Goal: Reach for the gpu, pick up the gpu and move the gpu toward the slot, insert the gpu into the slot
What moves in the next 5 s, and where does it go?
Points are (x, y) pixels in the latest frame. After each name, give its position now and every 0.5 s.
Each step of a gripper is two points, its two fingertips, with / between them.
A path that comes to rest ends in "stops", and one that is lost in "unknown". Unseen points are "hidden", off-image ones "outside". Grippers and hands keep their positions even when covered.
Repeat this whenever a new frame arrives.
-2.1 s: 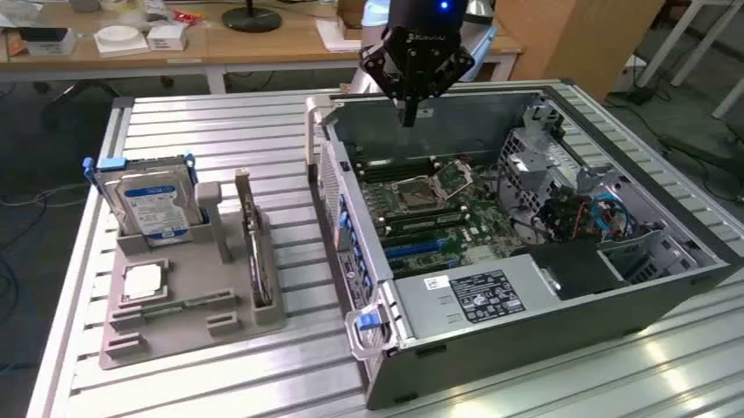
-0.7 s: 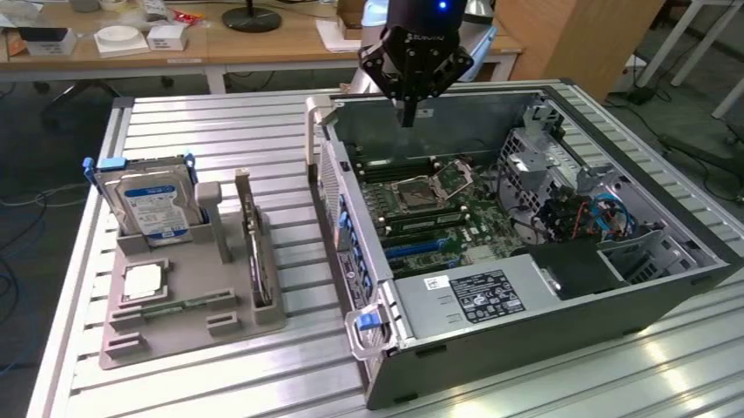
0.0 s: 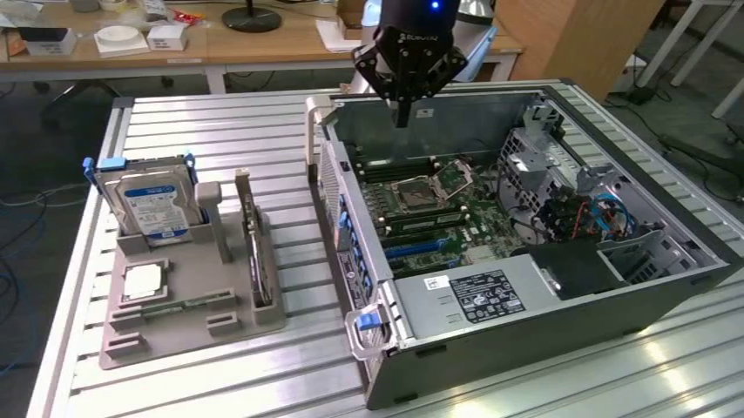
gripper: (398, 126)/(397, 126) (393, 126)/(393, 126) (389, 127)/(389, 127) (385, 127)/(385, 127) (381, 128)/(381, 128) (378, 128)/(378, 128) (375, 129)/(375, 129) (373, 129)/(373, 129) (371, 129)/(371, 129) stops

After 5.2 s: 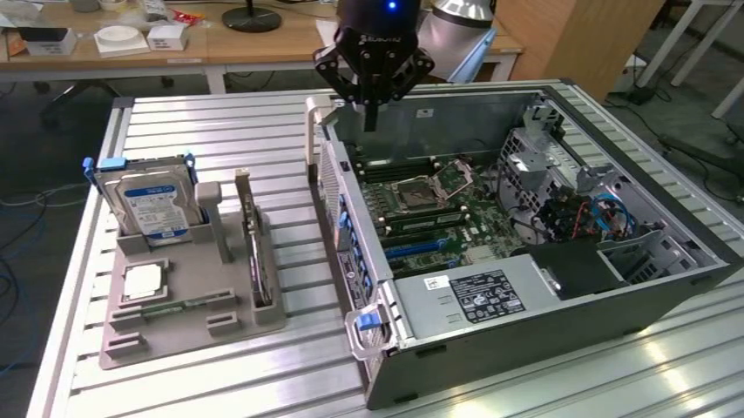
gripper: (366, 130)/(366, 130) (364, 130)/(364, 130) (362, 131)/(362, 131) (361, 131)/(361, 131) (358, 131)/(358, 131) (356, 131)/(355, 132) (354, 132)/(353, 132) (352, 132)/(352, 132) stops

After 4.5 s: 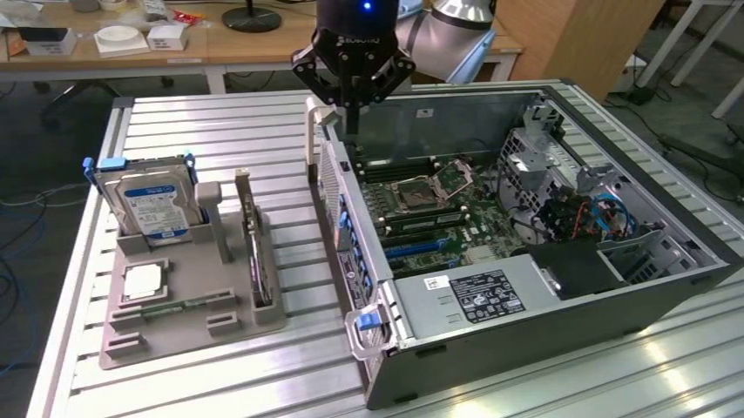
gripper: (349, 133)/(349, 133) (347, 133)/(347, 133) (345, 133)/(345, 133) (344, 134)/(344, 134) (343, 134)/(342, 134) (341, 134)/(341, 134) (340, 135)/(340, 135) stops

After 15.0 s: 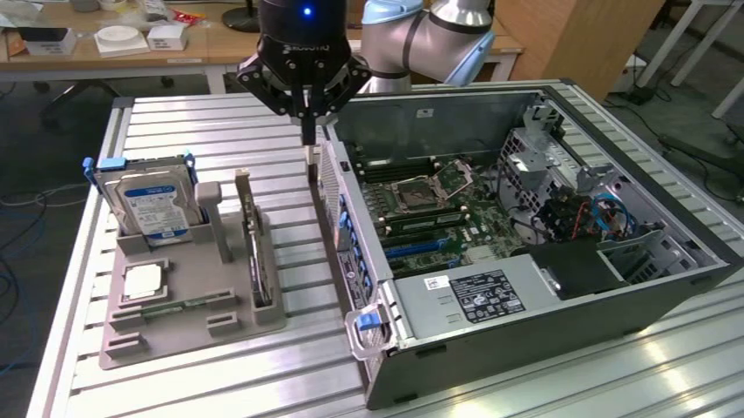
gripper: (307, 144)/(307, 144) (306, 144)/(306, 144) (305, 144)/(304, 144) (303, 145)/(303, 145) (302, 145)/(302, 145) (300, 145)/(300, 145) (298, 146)/(297, 146) (294, 147)/(294, 147) (292, 148)/(292, 148) stops

